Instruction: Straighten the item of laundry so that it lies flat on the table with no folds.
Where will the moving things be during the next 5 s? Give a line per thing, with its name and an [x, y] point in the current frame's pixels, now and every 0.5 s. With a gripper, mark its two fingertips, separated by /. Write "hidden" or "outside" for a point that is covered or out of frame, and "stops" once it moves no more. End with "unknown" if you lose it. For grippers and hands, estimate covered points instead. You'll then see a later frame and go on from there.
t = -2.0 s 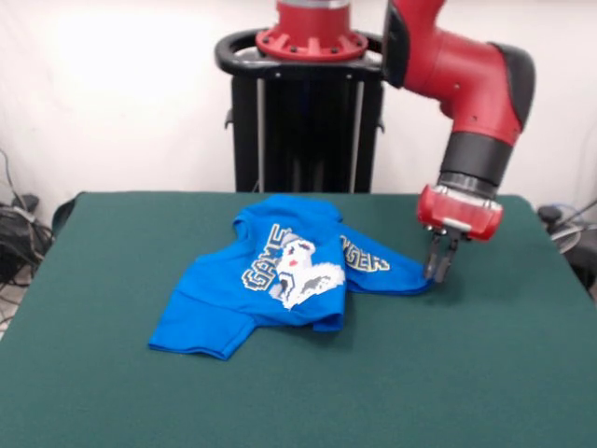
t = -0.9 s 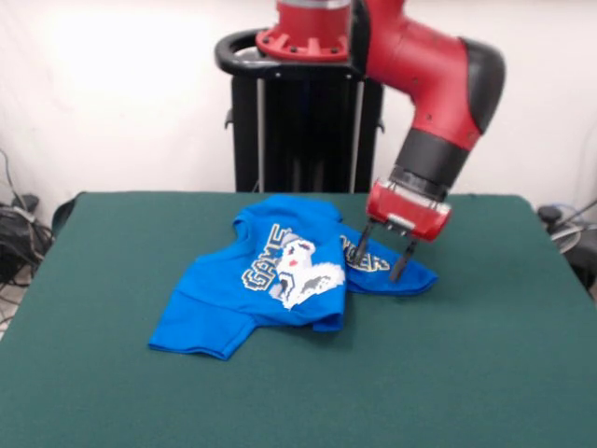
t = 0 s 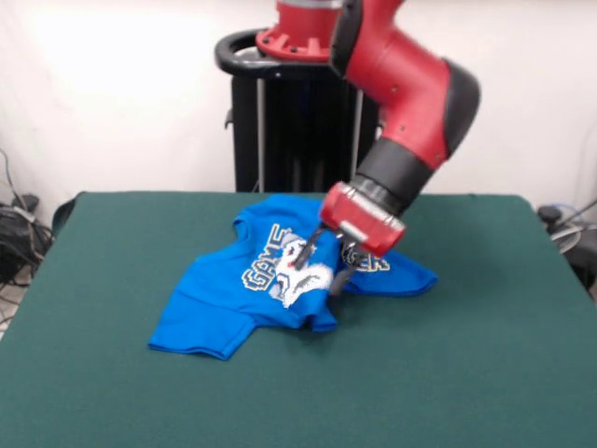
blue printed T-shirt: [277, 274] [272, 273] [268, 273] [268, 273] [275, 275] [288, 275] [286, 273] [282, 270] [282, 277] [289, 287] [300, 305]
gripper: [333, 285]/[308, 268] [281, 303]/[257, 285] [258, 307]/[258, 307] [270, 308]/[270, 308] [305, 308]/[305, 308] [346, 300]/[346, 300] [343, 294]/[343, 294] [331, 271]/[331, 271] [301, 268]/[301, 268] [318, 302]/[318, 302] [350, 316]/[350, 316]

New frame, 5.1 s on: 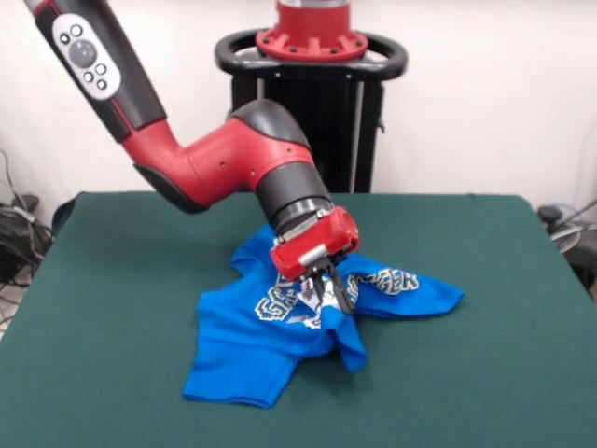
gripper: [356, 311]/[356, 311] [326, 278]/[326, 278] [320, 311]/[309, 320] [325, 320]/[303, 333] [337, 312]/[309, 320] [346, 314]/[314, 319] [342, 320]/[311, 319] [346, 308]/[314, 304] [324, 289]/[292, 282] [327, 295]/[295, 287] [336, 306]/[304, 296]

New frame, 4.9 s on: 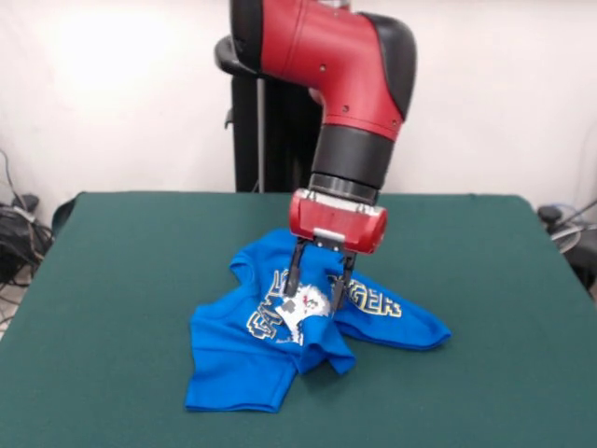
gripper: [330, 303]/[298, 294] [371, 315]/[338, 304] [433, 332]/[397, 320] [360, 348]/[327, 331] [289, 353]/[256, 337] [271, 359]/[239, 345] [321, 360]/[287, 347] [339, 358]/[303, 346] [394, 346]/[359, 335] [426, 315]/[394, 305] [372, 297]/[345, 283]

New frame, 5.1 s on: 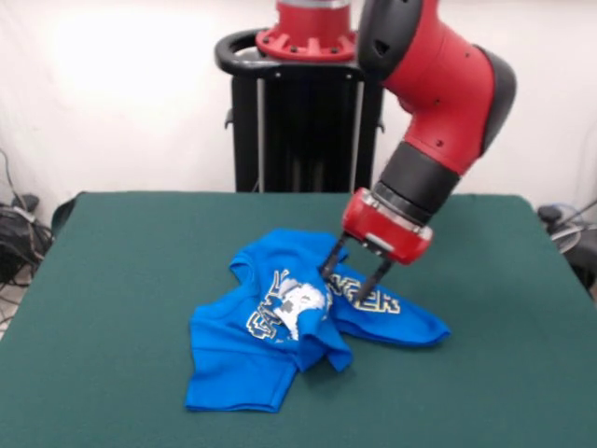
gripper: [358, 294]/[331, 279] [333, 298]/[307, 280] [322, 324]/[295, 307] [335, 345]/[305, 329] [361, 361]/[330, 346] [397, 369]/[365, 353] [400, 372]/[367, 356] [373, 369]/[342, 351] [355, 364]/[326, 346] [325, 355]/[325, 355] [299, 356]/[299, 356]

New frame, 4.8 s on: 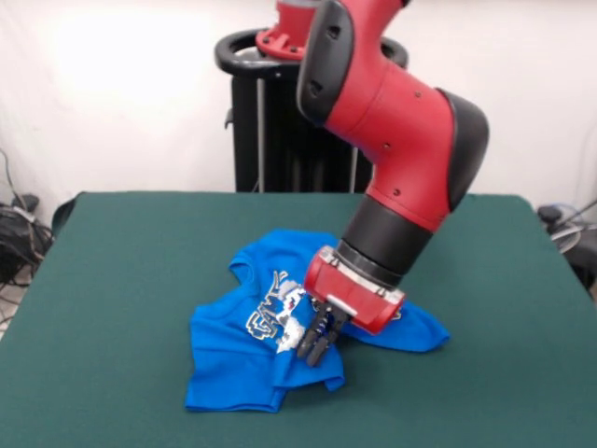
blue printed T-shirt: [298, 319] [298, 319] [298, 319] [297, 319] [297, 319] [297, 320] [297, 321] [299, 320] [302, 316] [318, 316] [371, 323]
gripper: [305, 358]/[305, 358] [315, 362]/[302, 353] [357, 379]/[326, 361] [369, 369]/[338, 352] [350, 361]/[322, 343] [340, 369]/[312, 351] [322, 365]/[322, 365] [331, 358]/[331, 358] [372, 319]/[372, 319] [435, 309]/[435, 309] [509, 318]/[509, 318]

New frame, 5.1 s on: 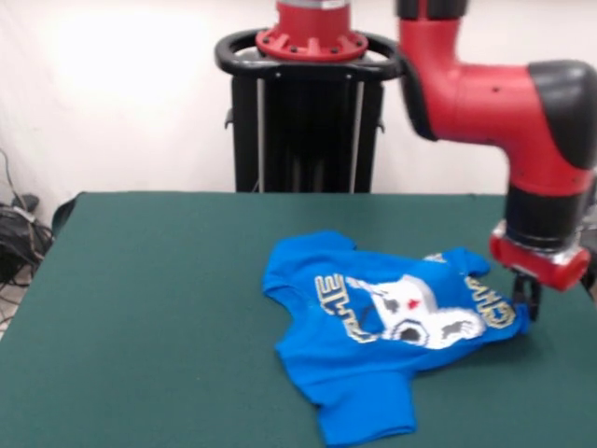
blue printed T-shirt: [382, 324] [424, 329] [437, 329] [442, 330] [449, 330] stops
gripper: [523, 315]/[523, 315] [583, 308]/[583, 308] [583, 336]/[583, 336] [594, 349]/[594, 349] outside outside outside outside/[586, 274] [481, 310]/[467, 287] [376, 313]/[366, 291] [310, 276]/[303, 254]

